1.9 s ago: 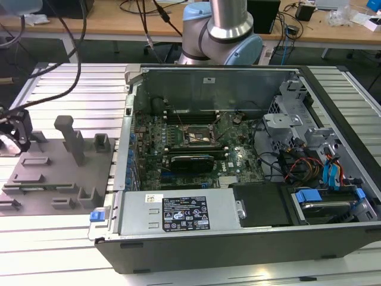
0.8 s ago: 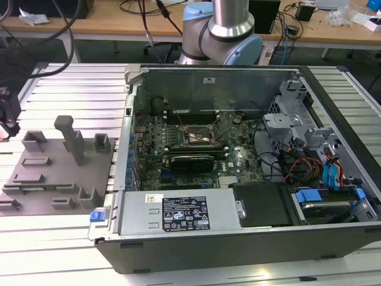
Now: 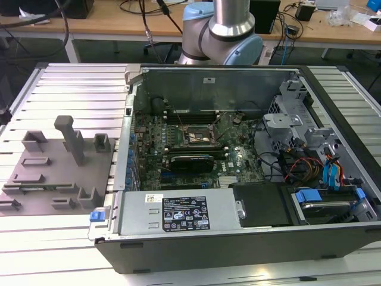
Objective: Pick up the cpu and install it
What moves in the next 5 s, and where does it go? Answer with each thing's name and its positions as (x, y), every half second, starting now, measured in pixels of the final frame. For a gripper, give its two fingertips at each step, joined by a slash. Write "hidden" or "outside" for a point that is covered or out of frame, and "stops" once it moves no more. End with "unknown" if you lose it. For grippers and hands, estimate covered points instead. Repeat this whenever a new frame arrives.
gripper: (11, 126)/outside (5, 118)/outside outside outside outside outside outside (4, 92)/outside (11, 92)/outside (20, 92)/outside (28, 92)/outside

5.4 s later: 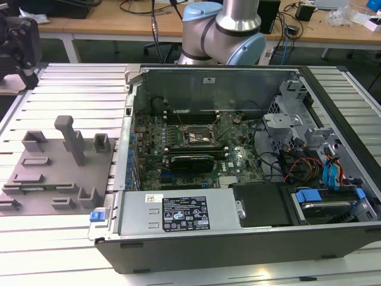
silver square CPU: (11, 85) (21, 85) (33, 85) (47, 85) (62, 85) (79, 84) (95, 84) (109, 84) (122, 84) (135, 84) (142, 84)
gripper: (35, 91)/(7, 91) (46, 91)/(18, 91) (55, 91)/(26, 91) (66, 91)/(38, 91) (79, 91)/(51, 91) (93, 91)/(66, 90) (111, 91)/(83, 90) (126, 91)/(99, 90) (137, 90)/(110, 90) (150, 90)/(123, 90) (162, 90)/(136, 90)

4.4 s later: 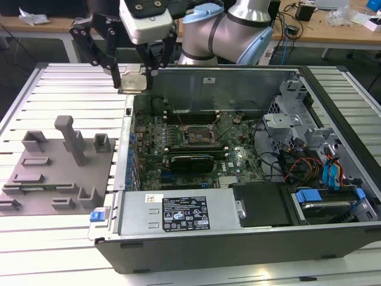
silver square CPU: (133, 84) (141, 84) (148, 84) (150, 87) (152, 90) (156, 94) (165, 99) (173, 104) (179, 108) (184, 111) (188, 114)
gripper: (148, 90)/(121, 90) (159, 90)/(133, 90) (163, 90)/(137, 90) (164, 92)/(138, 91) (167, 97)/(141, 96) (171, 100)/(146, 99) (177, 104)/(153, 103) (185, 108)/(160, 108) (191, 112)/(167, 111) (195, 115)/(172, 115) (202, 119)/(179, 118)

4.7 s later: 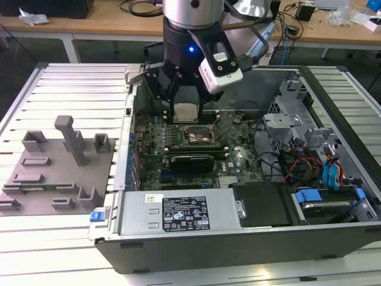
silver square CPU: (186, 113) (189, 115) (192, 117) (194, 118) (195, 118) (196, 118) (197, 119) stops
gripper: (197, 116)/(174, 116) (204, 120)/(181, 120) (204, 122)/(182, 122) (205, 122)/(183, 121) (208, 122)/(187, 122) (208, 122)/(188, 121) (208, 121)/(188, 121) (208, 121)/(188, 121) (208, 122)/(188, 122) stops

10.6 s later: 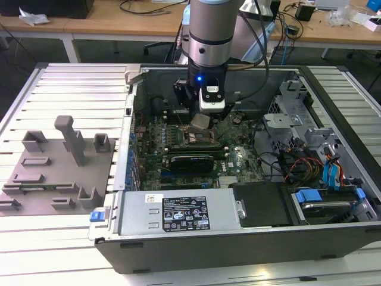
gripper: (210, 127)/(193, 121) (210, 128)/(194, 120) (209, 129)/(195, 120) (209, 130)/(196, 120) (209, 131)/(197, 120) (208, 131)/(198, 120) (208, 132)/(199, 120) (207, 133)/(200, 120) stops

